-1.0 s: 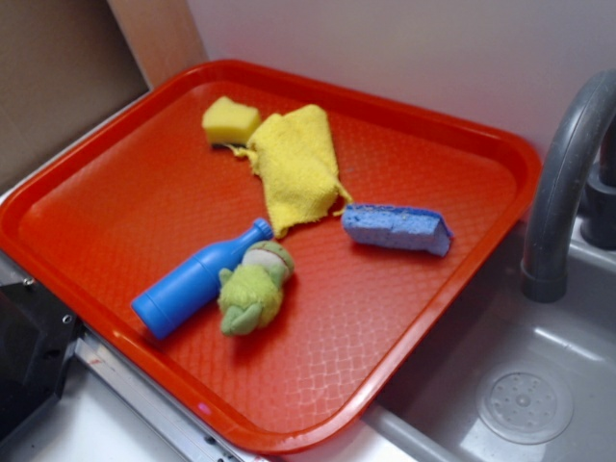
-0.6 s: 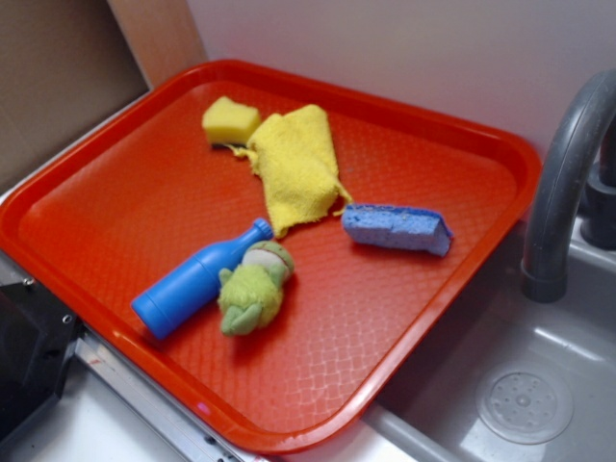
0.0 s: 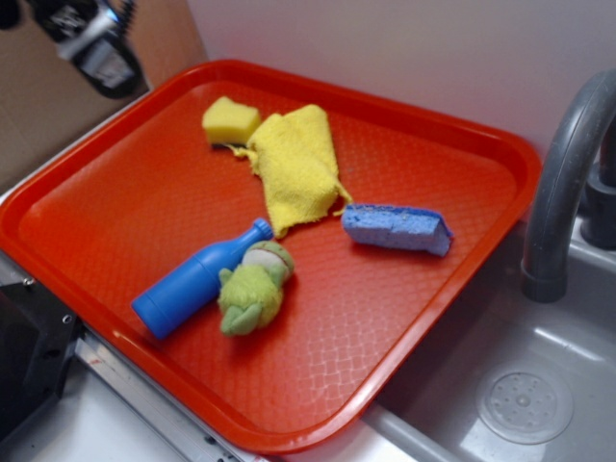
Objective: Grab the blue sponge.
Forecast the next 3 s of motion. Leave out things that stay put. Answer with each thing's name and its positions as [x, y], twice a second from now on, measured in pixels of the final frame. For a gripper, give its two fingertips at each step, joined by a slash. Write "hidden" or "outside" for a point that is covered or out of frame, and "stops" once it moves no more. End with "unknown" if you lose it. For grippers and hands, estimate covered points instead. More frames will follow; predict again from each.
blue sponge: [397, 229] [397, 230] [399, 232] [402, 234] [401, 237] [383, 209] [364, 183]
black robot gripper: [123, 90]/[6, 23] [281, 192]/[206, 124] [329, 235]/[295, 168] [377, 277]/[384, 212] [389, 272]/[398, 231] [370, 243]/[380, 205] [353, 218]/[363, 180]

